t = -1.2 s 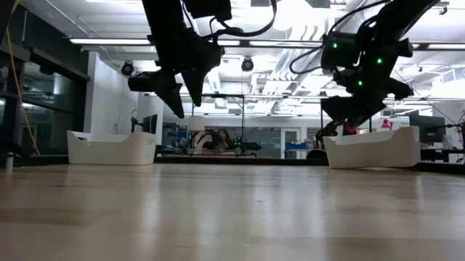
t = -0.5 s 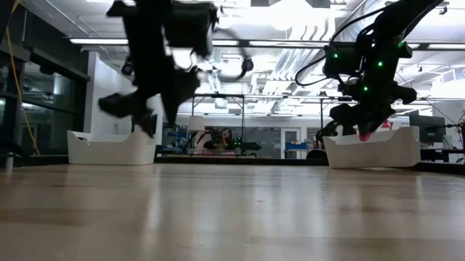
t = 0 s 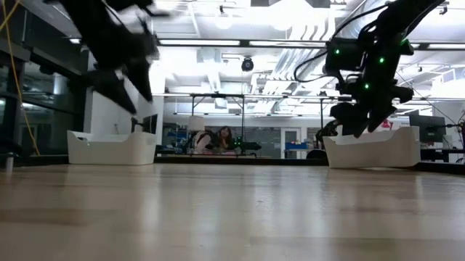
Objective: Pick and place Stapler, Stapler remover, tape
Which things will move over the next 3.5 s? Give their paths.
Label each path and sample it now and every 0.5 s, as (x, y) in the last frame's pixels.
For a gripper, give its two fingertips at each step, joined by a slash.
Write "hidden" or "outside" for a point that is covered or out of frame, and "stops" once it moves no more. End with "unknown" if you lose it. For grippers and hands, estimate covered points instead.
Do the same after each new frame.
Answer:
robot's left gripper: (152, 104)/(137, 116) (125, 72)/(113, 79) (122, 63)/(107, 68) (118, 49)/(102, 53) (119, 57)/(105, 63) (117, 62)/(100, 70) (116, 61)/(98, 69) unknown
robot's right gripper: (358, 136)/(371, 131) (351, 108)/(360, 105) (329, 82)/(334, 89) (349, 64)/(347, 76) (366, 69)/(358, 79) stops

